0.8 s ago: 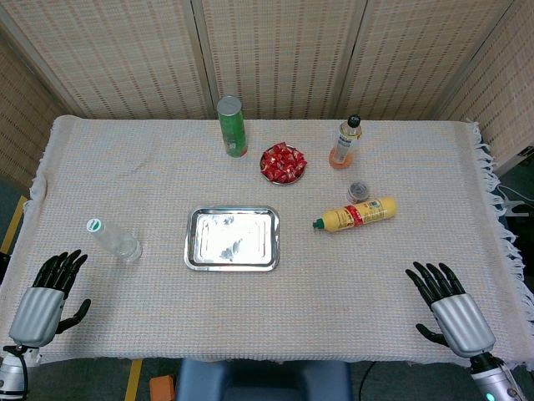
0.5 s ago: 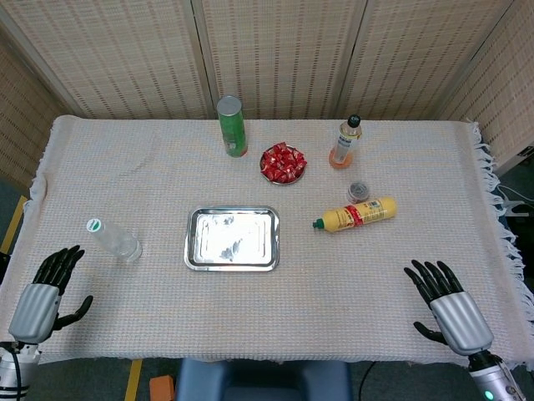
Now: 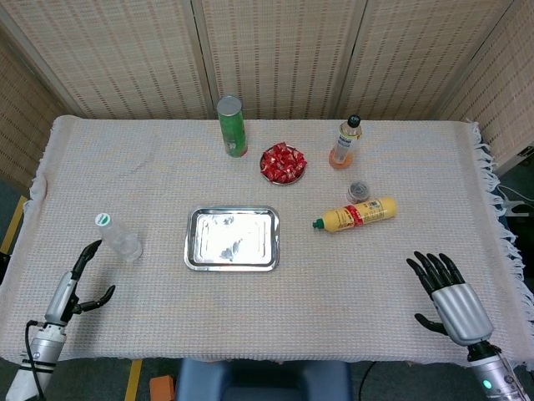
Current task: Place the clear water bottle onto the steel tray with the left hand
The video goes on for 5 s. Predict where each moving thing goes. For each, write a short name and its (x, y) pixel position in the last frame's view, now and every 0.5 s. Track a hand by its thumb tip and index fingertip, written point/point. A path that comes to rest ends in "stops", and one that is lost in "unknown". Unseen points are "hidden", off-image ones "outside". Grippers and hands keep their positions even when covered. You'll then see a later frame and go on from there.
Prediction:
clear water bottle: (120, 239) (121, 239) (123, 238) (126, 236) (122, 238) (80, 225) (97, 232) (131, 239) (123, 232) (135, 239) (162, 241)
left hand: (113, 287)/(101, 241) (118, 272)/(101, 231) (128, 262)/(107, 225) (136, 251)/(112, 218) (132, 246)/(128, 223) (95, 232)/(87, 210) (112, 241)/(109, 218) (147, 251)/(150, 224) (139, 244)/(141, 217) (147, 250)/(149, 227) (171, 252)/(174, 230)
right hand: (416, 315)/(407, 260) (416, 318)/(407, 263) (416, 319)/(407, 264) (416, 320)/(406, 264) (416, 322)/(405, 266) (414, 324)/(403, 268) (414, 326)/(402, 270) (413, 327)/(401, 271) stops

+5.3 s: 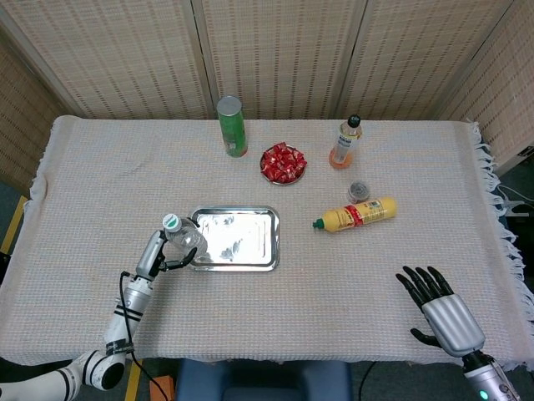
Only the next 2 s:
clear water bottle: (187, 238) (217, 237) (218, 236) (214, 232) (214, 234)
left hand: (195, 248)/(198, 225) (227, 248)/(217, 217) (225, 248)/(216, 210) (213, 247)/(199, 212) (191, 258)/(188, 217)

